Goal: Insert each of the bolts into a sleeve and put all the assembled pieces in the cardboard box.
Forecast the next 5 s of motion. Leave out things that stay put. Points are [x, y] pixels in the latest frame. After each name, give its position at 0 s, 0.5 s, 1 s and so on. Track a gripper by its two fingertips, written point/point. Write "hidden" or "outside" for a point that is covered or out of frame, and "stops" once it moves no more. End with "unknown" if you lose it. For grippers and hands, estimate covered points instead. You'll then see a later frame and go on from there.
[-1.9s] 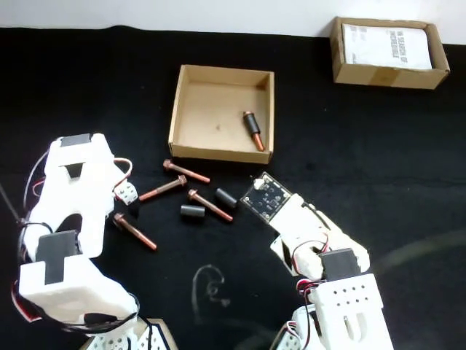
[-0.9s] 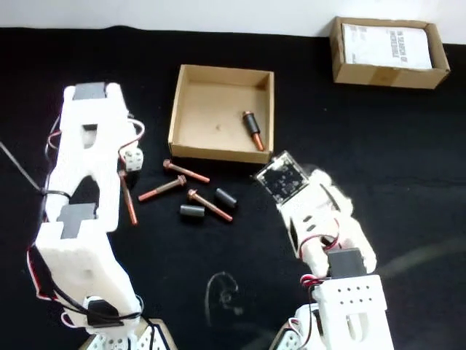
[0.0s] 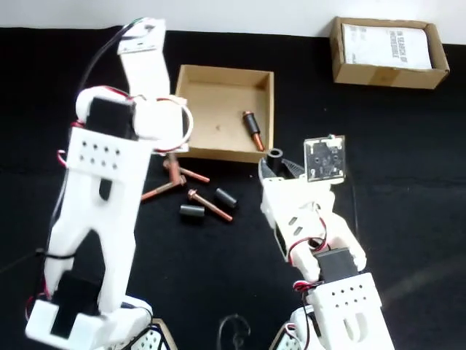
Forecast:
copper bolt: [172, 160] [218, 122] [247, 104] [252, 110] [258, 116] [258, 120] [254, 123] hidden hidden hidden [259, 152]
black sleeve: [275, 160] [254, 166] [253, 163] [253, 164] [253, 164] [253, 164] [253, 164] hidden hidden hidden [259, 150]
left gripper: [162, 144]/[177, 142] [209, 104]/[225, 104] [240, 91]/[257, 94] [246, 97]/[264, 101] [253, 103]/[270, 107] [253, 107]/[270, 112] [248, 110]/[265, 114] [247, 120]/[264, 124] [248, 138]/[266, 143] [240, 144]/[264, 154] [210, 142]/[246, 156]
right gripper: [261, 158]/[281, 158] [242, 164]/[263, 165] [240, 162]/[261, 161] [240, 162]/[261, 161] [240, 162]/[261, 161] [240, 162]/[261, 160] [240, 162]/[261, 160] [242, 159]/[263, 156] [241, 160]/[262, 156] [242, 160]/[263, 156] [247, 148]/[268, 145]

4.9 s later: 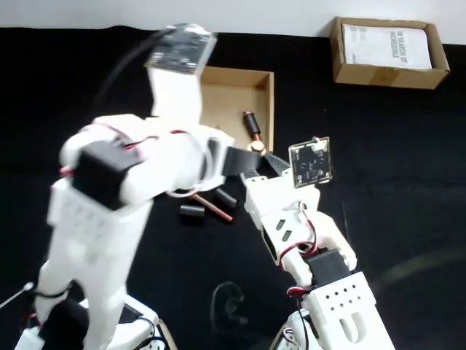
copper bolt: [256, 160] [274, 119] [258, 71] [246, 105] [233, 139] [233, 142] [234, 145] stops
black sleeve: [256, 159] [275, 115] [258, 67] hidden hidden hidden [235, 147] stops
assembled bolt and sleeve: [253, 131] [253, 131] [253, 131] hidden hidden hidden [250, 135] [244, 136] stops
left gripper: [227, 141]/[261, 156] [139, 149]/[189, 154] [131, 174]/[146, 174] [127, 184]/[142, 184] [124, 195]/[137, 195] [124, 196]/[138, 196] [125, 197]/[138, 198] [124, 199]/[138, 200] [120, 206]/[133, 207] [115, 208]/[129, 208] [112, 208]/[126, 207]
right gripper: [243, 158]/[264, 153] [261, 109]/[282, 110] [248, 66]/[267, 64] [238, 105]/[255, 100] [228, 143]/[242, 135] [229, 130]/[247, 122] [230, 117]/[252, 110] [243, 126]/[266, 117] [265, 195]/[286, 182] [267, 218]/[286, 202] [269, 230]/[284, 212]

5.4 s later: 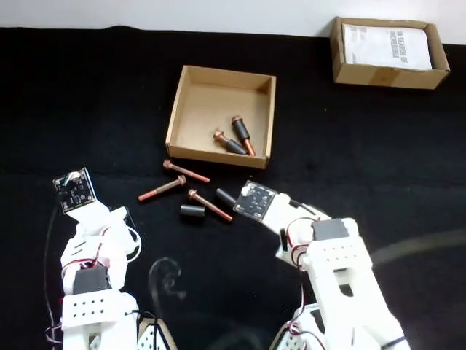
black sleeve: hidden hidden hidden hidden hidden [327, 151] [333, 189] [339, 227] [343, 225] stops
left gripper: [112, 208]/[126, 207] [112, 208]/[126, 207] [112, 208]/[126, 207] [112, 208]/[126, 207] [110, 206]/[124, 205] [116, 204]/[129, 204] [134, 201]/[144, 207] [151, 199]/[160, 210] [167, 189]/[178, 195] [176, 189]/[191, 190] [173, 174]/[190, 177]
right gripper: [275, 240]/[288, 222] [289, 246]/[302, 230] [291, 225]/[301, 213] [293, 179]/[304, 167] [306, 156]/[323, 146] [317, 159]/[338, 151] [323, 194]/[343, 189] [328, 230]/[348, 226] [332, 228]/[352, 226] stops

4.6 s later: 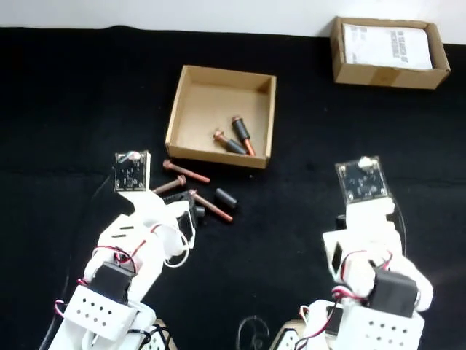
copper bolt: [210, 206] [210, 206] [210, 206] [211, 206] [212, 204] [214, 202] [213, 203] [205, 208] [203, 211] [206, 180] [192, 177]
black sleeve: [342, 227] [343, 223] [341, 228] [340, 231] [341, 230] [341, 228] [341, 227] [341, 227] [343, 224] [323, 195] [275, 170]
black sleeve: [226, 198] [226, 198] [226, 198] [227, 198] [229, 196] [231, 194] [235, 194] [244, 195] stops
black sleeve: [192, 211] [192, 211] [192, 211] [192, 211] [193, 211] [193, 210] [191, 211] [184, 219] [182, 222] stops
left gripper: [175, 193]/[191, 192] [173, 169]/[191, 174] [176, 179]/[200, 184] [184, 188]/[212, 193] [184, 188]/[211, 192] [184, 189]/[211, 192] [186, 189]/[210, 192] [193, 191]/[208, 194] [194, 194]/[208, 196] [202, 162]/[216, 165] [189, 155]/[204, 158]
right gripper: [333, 233]/[352, 228] [333, 229]/[352, 225] [332, 233]/[351, 229] [331, 236]/[350, 233] [331, 235]/[350, 231] [332, 234]/[351, 230] [332, 233]/[351, 229] [332, 233]/[351, 229] [333, 229]/[352, 225] [311, 199]/[332, 194] [262, 172]/[283, 169]

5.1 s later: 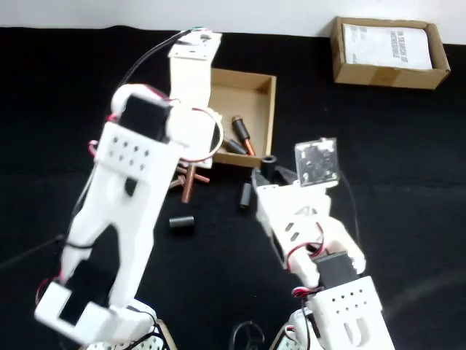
copper bolt: [190, 177] [193, 135] [228, 121] [238, 107] [233, 101] [240, 113] [242, 128] [239, 147] [242, 151] [247, 130] [253, 110]
black sleeve: [268, 167] [240, 174] [231, 178] [238, 168] [240, 161] [240, 161] [240, 161] [241, 162] [243, 153] [248, 130] [254, 107]
left gripper: [187, 155]/[202, 158] [186, 120]/[203, 122] [221, 108]/[238, 113] [231, 90]/[250, 97] [225, 84]/[244, 89] [232, 98]/[251, 103] [235, 113]/[253, 118] [231, 135]/[249, 141] [214, 153]/[231, 158] [168, 162]/[186, 164] [123, 170]/[140, 170]
right gripper: [255, 168]/[276, 166] [228, 176]/[248, 173] [218, 178]/[239, 174] [224, 168]/[245, 164] [228, 162]/[248, 159] [228, 162]/[248, 159] [228, 162]/[248, 159] [228, 163]/[249, 160] [231, 154]/[252, 151] [236, 132]/[257, 129] [241, 110]/[263, 107]

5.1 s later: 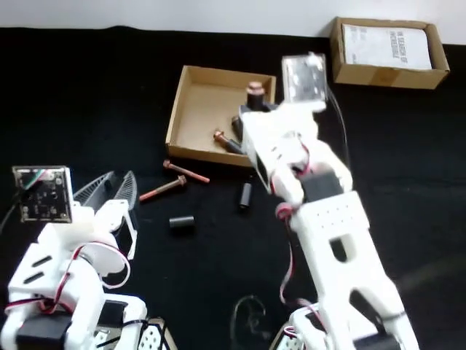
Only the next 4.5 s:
copper bolt: [254, 106] [238, 75] [229, 93] [229, 125] [230, 129] [230, 132] hidden hidden [231, 133] [231, 133]
black sleeve: [255, 102] [238, 70] [228, 67] hidden hidden [226, 130] hidden hidden [226, 130] [226, 130]
left gripper: [114, 172]/[131, 171] [101, 176]/[116, 173] [100, 182]/[115, 179] [97, 187]/[111, 183] [99, 191]/[112, 187] [100, 195]/[114, 191] stops
right gripper: [242, 106]/[264, 102] [228, 74]/[247, 69] [219, 90]/[236, 85] [219, 119]/[235, 112] [219, 117]/[238, 110] [219, 115]/[241, 107] [208, 116]/[230, 107] [212, 150]/[235, 141] [229, 190]/[252, 183] [235, 196]/[254, 192]

